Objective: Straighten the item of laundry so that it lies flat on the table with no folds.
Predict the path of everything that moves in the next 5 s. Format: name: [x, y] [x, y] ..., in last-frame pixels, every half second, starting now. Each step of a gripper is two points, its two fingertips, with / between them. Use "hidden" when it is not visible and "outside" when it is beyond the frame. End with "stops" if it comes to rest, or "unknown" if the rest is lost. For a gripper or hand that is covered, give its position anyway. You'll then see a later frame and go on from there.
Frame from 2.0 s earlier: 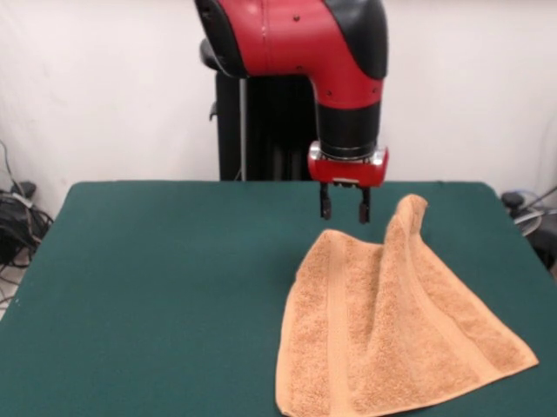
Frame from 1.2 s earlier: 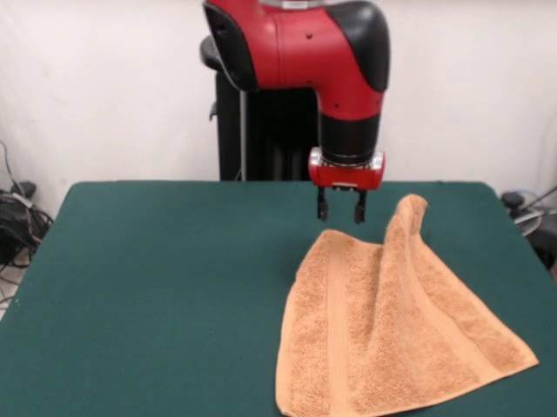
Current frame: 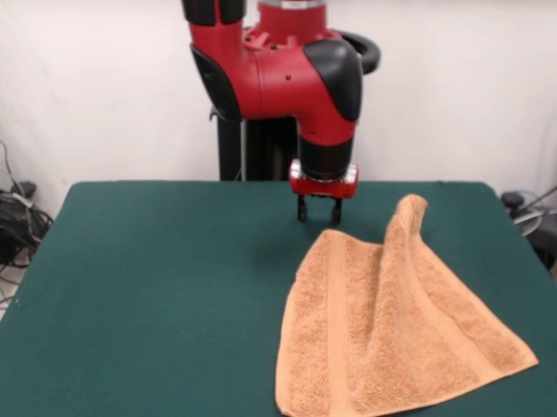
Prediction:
gripper: [335, 219]/[312, 217] [335, 219]/[312, 217] [335, 218]/[312, 217] [329, 215]/[306, 214] [324, 208]/[301, 205] [328, 208]/[304, 206] [334, 216]/[312, 214] [335, 215]/[313, 213] [343, 201]/[319, 196] [345, 199]/[321, 194] [351, 221]/[328, 217]

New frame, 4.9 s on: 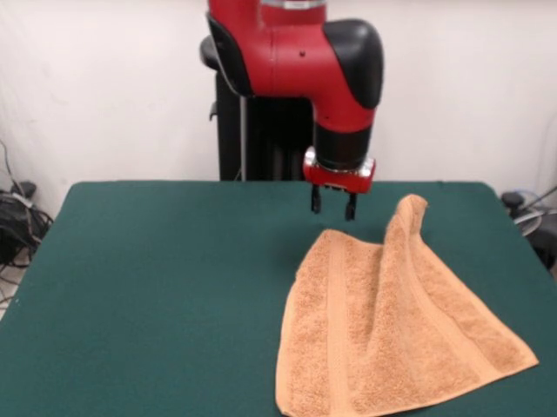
gripper: [349, 215]/[326, 211] [353, 229]/[330, 226] [353, 228]/[329, 225] [353, 216]/[329, 211] [359, 210]/[335, 205] [363, 223]/[340, 219] [364, 225]/[341, 222] [364, 224]/[342, 221] [372, 201]/[350, 196] [398, 159]/[375, 154] [399, 168]/[375, 163]

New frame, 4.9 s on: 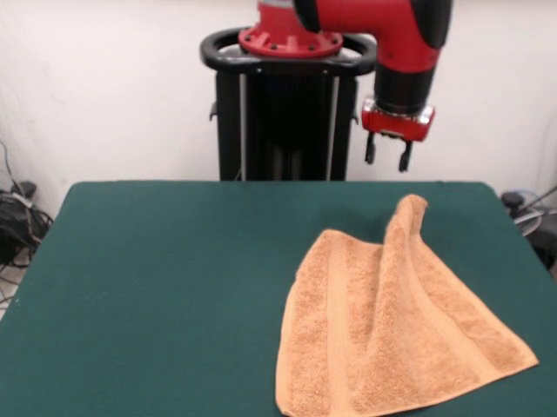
gripper: [401, 166]/[378, 161] [381, 188]/[357, 182] [377, 205]/[352, 199] [359, 226]/[333, 219] [320, 250]/[295, 242] [310, 252]/[285, 244] [315, 254]/[291, 247] [310, 258]/[285, 252] [307, 261]/[282, 255] [310, 260]/[285, 255] [329, 264]/[302, 260]

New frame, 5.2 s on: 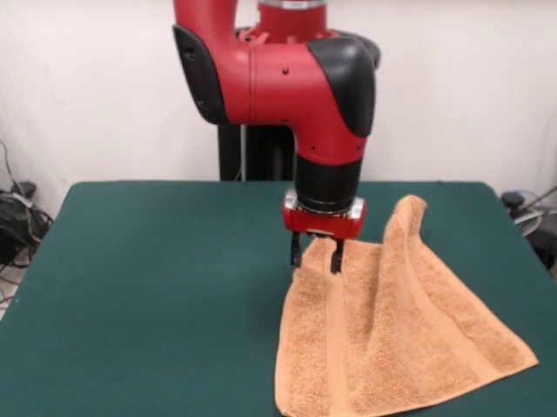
gripper: [335, 269]/[308, 265] [351, 272]/[323, 270] [367, 266]/[339, 264] [366, 253]/[339, 250] [370, 247]/[343, 245] [370, 246]/[344, 244] [364, 249]/[340, 246] [364, 249]/[340, 246] [364, 249]/[340, 246] [350, 247]/[340, 246] [345, 246]/[345, 246]

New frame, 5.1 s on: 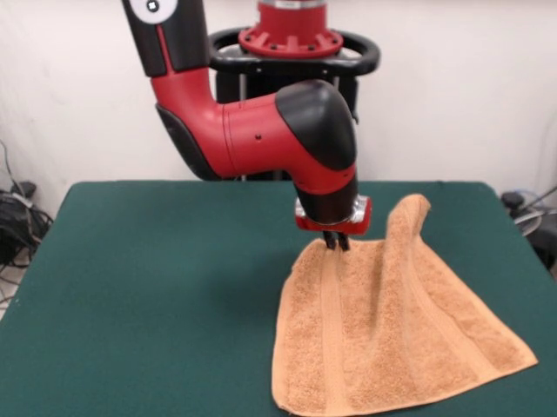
orange towel: [383, 327] [383, 327] [383, 327] [383, 327] [383, 327] [383, 327] [383, 327] [380, 326] [375, 325] [373, 325] [371, 325]
gripper: [345, 246]/[345, 246] [344, 246]/[344, 246] [344, 247]/[344, 247] [344, 247]/[344, 247] [344, 247]/[344, 247] [344, 247]/[344, 247] [343, 247]/[343, 247] [336, 247]/[336, 247] [301, 249]/[301, 249] [291, 252]/[291, 252] [285, 257]/[285, 257]

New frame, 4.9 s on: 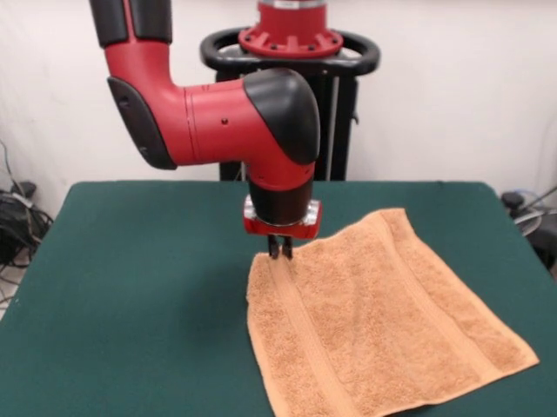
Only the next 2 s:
orange towel: [372, 325] [367, 327] [342, 324] [330, 324] [327, 325]
gripper: [287, 255]/[287, 255] [273, 260]/[273, 260] [241, 265]/[241, 265] [227, 272]/[227, 272] [224, 276]/[224, 276]

